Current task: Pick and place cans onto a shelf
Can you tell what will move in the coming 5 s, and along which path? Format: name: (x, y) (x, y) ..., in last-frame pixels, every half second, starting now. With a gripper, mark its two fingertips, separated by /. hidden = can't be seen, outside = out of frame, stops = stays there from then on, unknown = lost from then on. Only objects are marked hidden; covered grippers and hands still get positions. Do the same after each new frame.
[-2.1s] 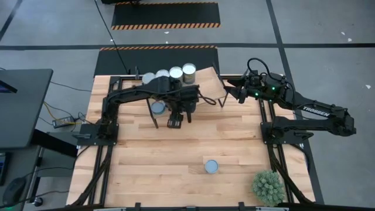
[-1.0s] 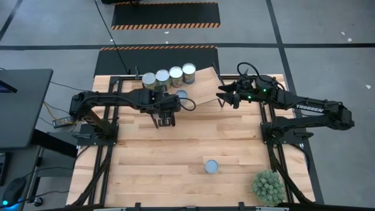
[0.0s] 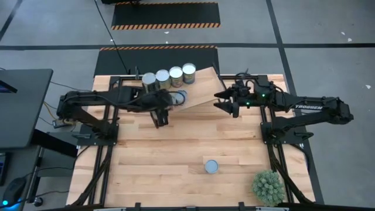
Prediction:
small silver-topped can: (212, 166) (212, 166) (212, 166) hidden hidden hidden hidden hidden (203, 108) (198, 99) (193, 91)
robot's left gripper: (169, 99)/(171, 108) (167, 116)/(170, 125) (165, 120)/(168, 129) (165, 116)/(169, 125) (165, 115)/(169, 124) (165, 115)/(169, 124) (165, 115)/(169, 124) (164, 112)/(168, 121) (159, 102)/(163, 111) (148, 99)/(153, 106) (139, 98)/(143, 104)
robot's right gripper: (213, 103)/(214, 95) (206, 131)/(205, 118) (204, 157)/(203, 142) (209, 173)/(208, 157) (210, 175)/(208, 158) (211, 175)/(208, 159) (210, 171)/(208, 158) (210, 157)/(207, 146) (204, 117)/(202, 105) (197, 98)/(195, 87) (194, 98)/(192, 88)

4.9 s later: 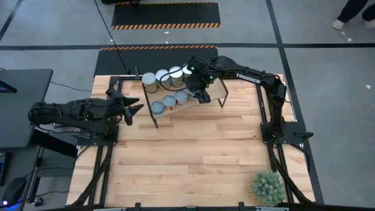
robot's left gripper: (140, 99)/(144, 104) (139, 98)/(143, 103) (139, 98)/(143, 103) (140, 99)/(143, 104) (144, 103)/(146, 108) (144, 107)/(144, 109) (140, 105)/(140, 105) stops
robot's right gripper: (194, 98)/(191, 88) (194, 100)/(192, 89) (195, 98)/(193, 84) (201, 95)/(200, 81) (207, 97)/(209, 84) (210, 107)/(212, 97) (220, 107)/(222, 103) (228, 107)/(228, 106) (237, 103)/(237, 103) (240, 102)/(240, 102) (236, 105)/(236, 105)

